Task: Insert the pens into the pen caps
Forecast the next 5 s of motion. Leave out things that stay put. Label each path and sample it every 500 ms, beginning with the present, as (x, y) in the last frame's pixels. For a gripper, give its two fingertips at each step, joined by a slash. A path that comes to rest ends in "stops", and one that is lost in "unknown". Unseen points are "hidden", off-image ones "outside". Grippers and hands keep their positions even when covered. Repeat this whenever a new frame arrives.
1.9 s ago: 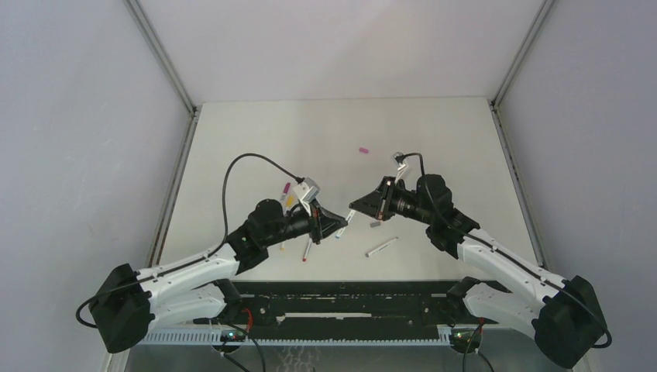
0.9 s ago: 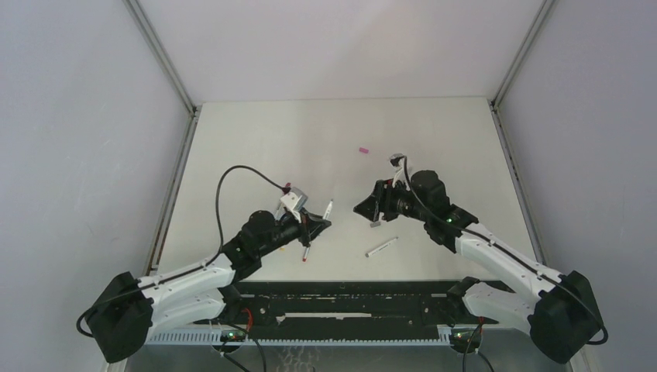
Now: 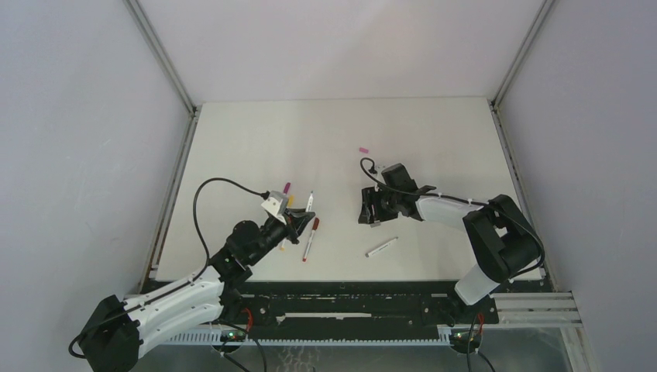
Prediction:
white pen with blue end: (308, 208) (308, 208) (308, 208) (308, 208) (308, 208) (307, 207) (310, 206) (327, 214) stops
gray pen cap: (375, 224) (375, 226) (377, 229) (377, 230) hidden (374, 233) (353, 196) (329, 180) (327, 182) stops
robot's left gripper: (313, 211)/(313, 211) (313, 211)/(313, 211) (312, 212)/(312, 212) (311, 212)/(311, 212) (311, 212)/(311, 212) (311, 211)/(311, 211) (317, 210)/(317, 210) (334, 218)/(334, 218) stops
robot's right gripper: (360, 219)/(373, 217) (365, 225)/(376, 222) (369, 227)/(375, 225) (371, 227)/(377, 225) (369, 232)/(377, 228) (374, 230)/(375, 229) (355, 198)/(356, 198) (329, 181)/(330, 181) (327, 184)/(328, 184) stops

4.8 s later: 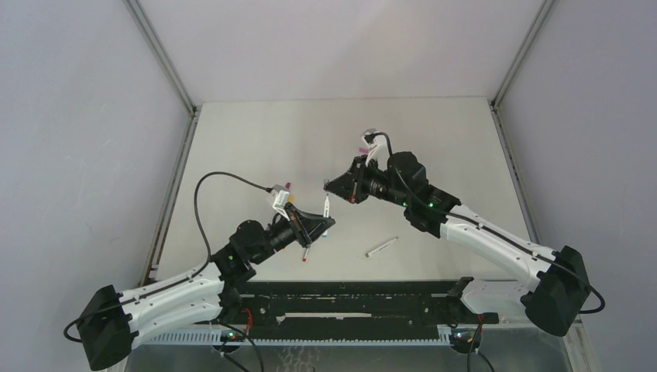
white pen with blue end: (325, 215) (325, 215) (325, 215) (324, 214) (321, 210) (323, 213) (325, 218) (328, 223) (328, 229) stops
gray pen cap: (326, 184) (326, 187) (326, 190) (325, 193) (321, 190) (324, 194) (327, 199) (330, 203) (330, 210) stops
robot's left gripper: (333, 219)/(333, 219) (332, 218)/(332, 218) (330, 218)/(330, 218) (332, 217)/(332, 217) (330, 213)/(330, 213) (332, 218)/(332, 218) (333, 221)/(333, 221) (335, 226)/(335, 226) (336, 232)/(336, 232) stops
robot's right gripper: (326, 186)/(327, 186) (325, 190)/(325, 190) (323, 195)/(324, 194) (324, 196)/(325, 195) (328, 208)/(336, 198) (319, 192)/(325, 180) (321, 196)/(321, 195) (322, 201)/(322, 200) (323, 209)/(324, 208) stops

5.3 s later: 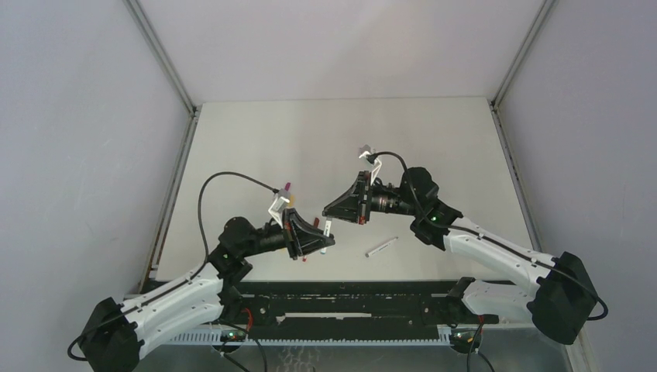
white pen with blue end: (326, 233) (323, 233) (323, 236) (322, 238) (321, 239) (318, 245) (310, 229) (300, 207) (293, 229) (299, 240) (299, 240)
gray pen cap: (330, 215) (326, 215) (325, 217) (324, 219) (323, 221) (320, 226) (311, 211) (299, 191) (296, 211) (304, 224) hidden
robot's left gripper: (334, 236)/(334, 236) (331, 236)/(331, 236) (330, 239)/(330, 239) (330, 241)/(330, 241) (328, 241)/(328, 241) (325, 248)/(325, 248) (322, 248)/(322, 248) (306, 209)/(306, 209) (296, 235)/(296, 235) (293, 242)/(301, 242) (328, 227)/(339, 235)
robot's right gripper: (322, 214)/(323, 214) (321, 214)/(321, 213) (320, 217)/(320, 216) (318, 220)/(318, 219) (317, 220)/(317, 220) (314, 229)/(314, 228) (313, 229)/(313, 228) (346, 238)/(354, 228) (374, 246)/(392, 245) (378, 245)/(396, 246) (387, 230)/(406, 232)

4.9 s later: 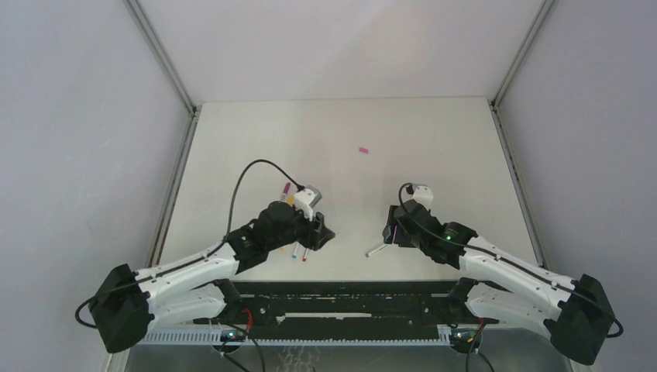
plain white pen: (382, 247) (382, 247) (382, 246) (380, 243) (368, 230) (364, 221) (366, 222) (365, 225) (353, 221) (320, 204) (301, 201)
robot's left gripper: (323, 226)/(334, 234) (367, 234)/(376, 244) (371, 244)/(378, 253) (377, 249)/(377, 249) (362, 233)/(362, 233) (359, 228)/(359, 228) (361, 230)/(361, 230) (362, 234)/(365, 238) (363, 237)/(364, 237) (329, 212)/(329, 212) (290, 201)/(290, 201)
robot's right gripper: (386, 232)/(404, 233) (396, 220)/(414, 223) (400, 219)/(418, 222) (401, 219)/(418, 222) (384, 217)/(402, 221) (369, 213)/(381, 215) (365, 212)/(368, 213) (361, 216)/(362, 216) (355, 221)/(356, 221) (348, 197)/(363, 192) (351, 166)/(364, 161)

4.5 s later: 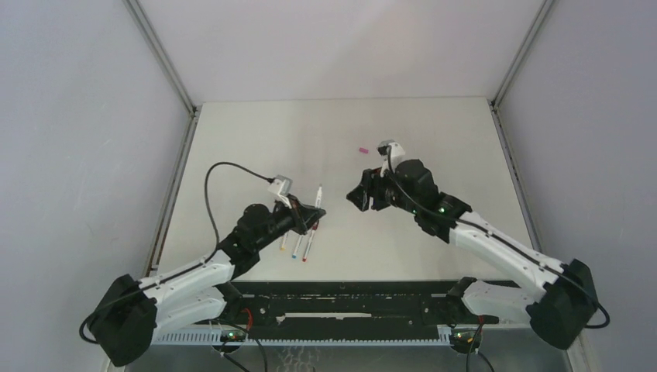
plain white pen: (317, 202) (300, 200) (283, 198) stops
robot's left gripper: (324, 210)/(324, 210) (290, 201)/(290, 201) stops
robot's right gripper: (350, 194)/(364, 190) (351, 164)/(363, 159) (360, 151)/(371, 146) (362, 149)/(371, 146) (363, 154)/(372, 151) (362, 152)/(372, 148) (363, 154)/(373, 150) (361, 156)/(369, 152) (362, 156)/(367, 154) (359, 152)/(371, 148) (358, 152)/(364, 150)

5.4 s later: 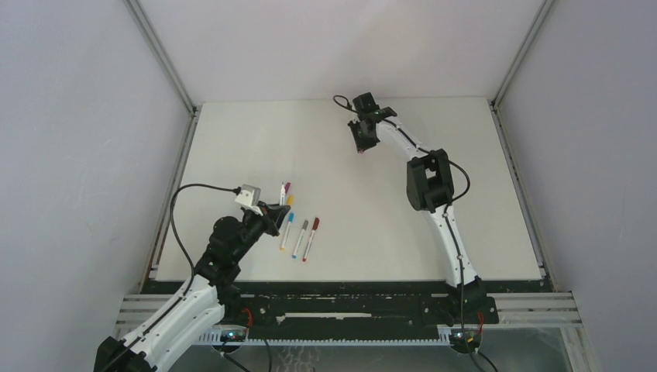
plain white pen: (282, 198) (281, 197) (291, 206) (327, 258) (334, 271) (337, 272) stops
pink pen cap: (361, 151) (365, 172) (368, 228) (367, 251) (363, 268) (360, 273) (360, 274) (359, 275) (353, 277) (350, 281) (348, 274)
robot's left gripper: (287, 205)/(287, 205) (287, 204)/(287, 204) (297, 212)/(297, 212) (332, 260)/(332, 260) (333, 270)/(333, 270) (335, 271)/(335, 271) stops
robot's right gripper: (359, 151)/(362, 150) (365, 170)/(366, 170) (367, 226)/(368, 226) (365, 249)/(366, 249) (362, 267)/(363, 267) (359, 272)/(360, 272) (358, 274)/(359, 274) (357, 273)/(358, 273) (353, 276)/(354, 276) (348, 280)/(349, 281) (343, 262)/(350, 263)

